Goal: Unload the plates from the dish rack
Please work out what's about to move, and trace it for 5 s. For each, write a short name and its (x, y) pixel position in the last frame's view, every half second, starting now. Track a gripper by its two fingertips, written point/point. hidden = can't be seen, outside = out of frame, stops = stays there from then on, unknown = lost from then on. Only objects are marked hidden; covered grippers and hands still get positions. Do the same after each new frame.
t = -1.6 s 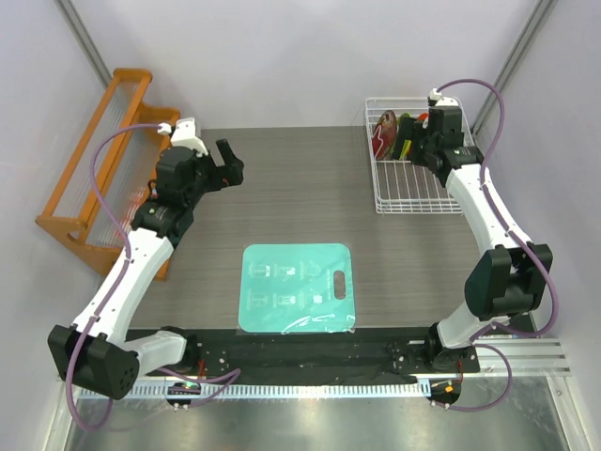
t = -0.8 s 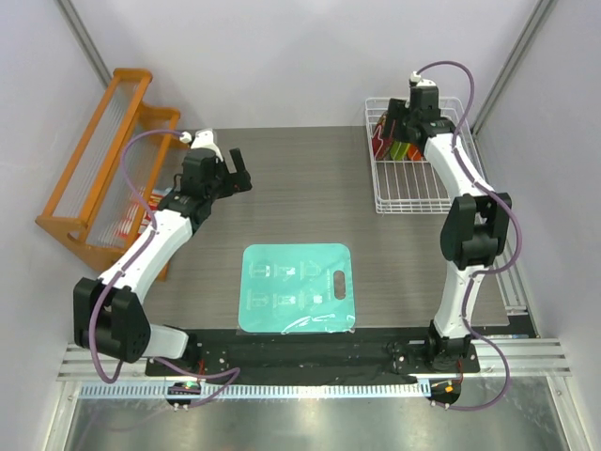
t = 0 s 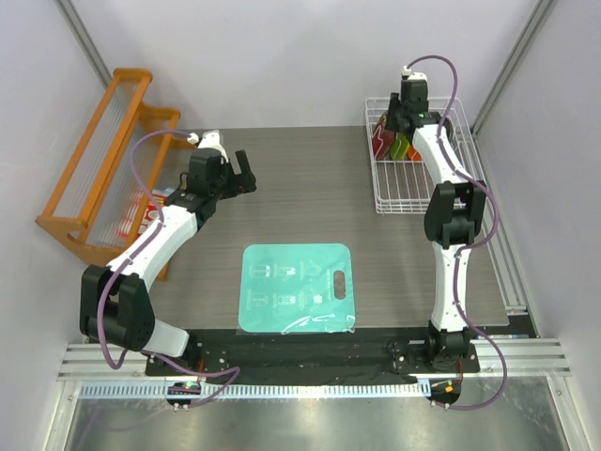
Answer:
red floral plate: (383, 135) (383, 135) (383, 135) (373, 132) (363, 127) (328, 156) (301, 179) (296, 185) (278, 204) (277, 207) (274, 210)
robot's left gripper: (224, 184)/(254, 178) (225, 184)/(255, 177) (225, 185)/(255, 179) (224, 186)/(254, 179) (242, 184)/(269, 178) (274, 188)/(291, 179) (280, 185)/(290, 179) (283, 181)/(283, 181) (261, 201)/(262, 201) (256, 204)/(260, 202) (241, 215)/(259, 209)
robot's right gripper: (389, 124)/(401, 125) (391, 129)/(395, 129) (390, 128)/(392, 128) (390, 119)/(393, 119) (381, 117)/(385, 117) (333, 169)/(335, 169) (317, 175)/(318, 176) (314, 177)/(323, 180) (331, 161)/(350, 164) (347, 159)/(366, 162) (373, 153)/(397, 158)

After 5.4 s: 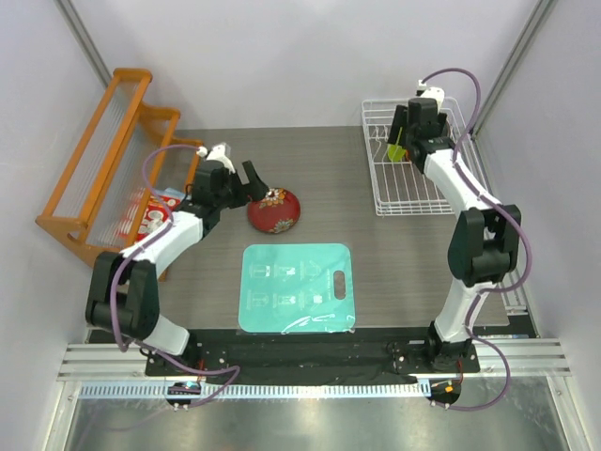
lime green plate: (401, 137) (401, 137) (401, 137) (400, 135) (403, 123) (382, 140) (359, 161) (343, 170) (312, 185) (276, 198) (274, 208)
robot's left gripper: (241, 195)/(268, 188) (264, 178)/(289, 181) (263, 178)/(289, 181) (263, 179)/(289, 181) (282, 165)/(307, 166) (326, 153)/(339, 150) (341, 160)/(350, 155) (338, 161)/(338, 161) (277, 184)/(278, 184) (259, 196)/(263, 195) (251, 208)/(273, 198)
robot's right gripper: (398, 135)/(425, 140) (401, 130)/(426, 133) (401, 132)/(413, 132) (407, 135)/(409, 135) (427, 107)/(429, 107) (385, 154)/(387, 155) (369, 159)/(371, 160) (361, 164)/(371, 169) (374, 153)/(392, 159) (374, 156)/(391, 162) (402, 137)/(424, 144)

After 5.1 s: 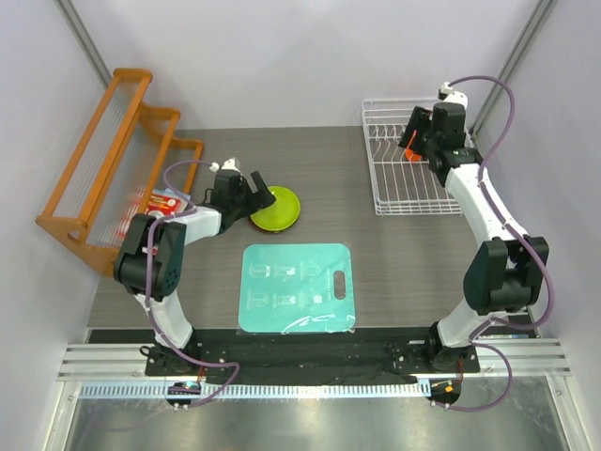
orange plate: (419, 137) (419, 137) (419, 136) (419, 120) (391, 134) (353, 171) (340, 171) (339, 174) (333, 178) (313, 186) (285, 195)
robot's left gripper: (250, 208)/(273, 198) (258, 185)/(284, 178) (274, 179)/(300, 177) (285, 173)/(312, 172) (305, 168)/(329, 167) (313, 175)/(334, 174) (319, 172)/(319, 172) (315, 172)/(315, 172) (312, 175)/(312, 174) (291, 186)/(292, 185) (261, 195)/(261, 195)
robot's right gripper: (405, 137)/(428, 144) (426, 137)/(445, 141) (430, 136)/(431, 136) (437, 120)/(439, 120) (420, 130)/(422, 130) (366, 172)/(367, 172) (358, 175)/(358, 175) (353, 178)/(358, 179) (346, 176)/(360, 181) (348, 173)/(365, 178) (349, 175)/(366, 180)

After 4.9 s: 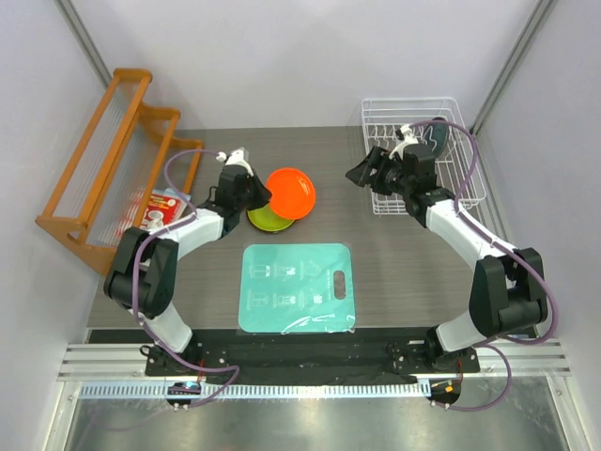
orange plate: (289, 194) (275, 198) (273, 205) stops
dark teal plate: (438, 138) (438, 138) (438, 138) (438, 138) (438, 138) (438, 137) (449, 117) (424, 128) (383, 151) (345, 171) (330, 180)
robot's left gripper: (269, 193)/(269, 193) (255, 198)/(255, 198) (245, 206)/(260, 200) (241, 199)/(268, 191) (274, 179)/(300, 176) (278, 183)/(304, 180) (283, 185)/(308, 182) (288, 182)/(312, 180) (286, 184)/(311, 182) (288, 184)/(312, 182) (296, 183)/(315, 182)
robot's right gripper: (348, 174)/(364, 180) (374, 160)/(392, 167) (407, 142)/(428, 149) (430, 127)/(454, 132) (438, 138)/(453, 140) (443, 135)/(446, 135) (456, 122)/(460, 122) (442, 125)/(446, 125) (392, 152)/(395, 153) (359, 172)/(361, 173) (333, 183)/(335, 184)

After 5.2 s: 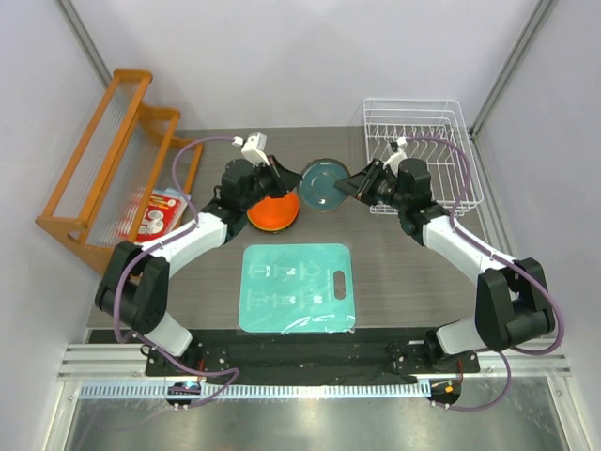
dark teal plate: (324, 184) (320, 184) (314, 179) (308, 178) (300, 184) (282, 194) (271, 197) (271, 202) stops
robot's left gripper: (301, 176)/(301, 176) (296, 181)/(310, 180) (296, 174)/(301, 173) (305, 174)/(307, 173) (305, 178)/(308, 177) (279, 191)/(283, 191) (263, 198)/(266, 197) (265, 201)/(272, 197) (252, 207)/(275, 197) (234, 185)/(262, 178) (206, 167)/(241, 165)
robot's right gripper: (336, 184)/(338, 186) (332, 184)/(334, 185) (325, 181)/(326, 182) (319, 177)/(320, 179) (325, 181)/(332, 185) (332, 180)/(341, 184) (332, 181)/(341, 185) (330, 185)/(340, 188) (336, 184)/(347, 187) (356, 182)/(372, 184) (390, 191)/(417, 193)

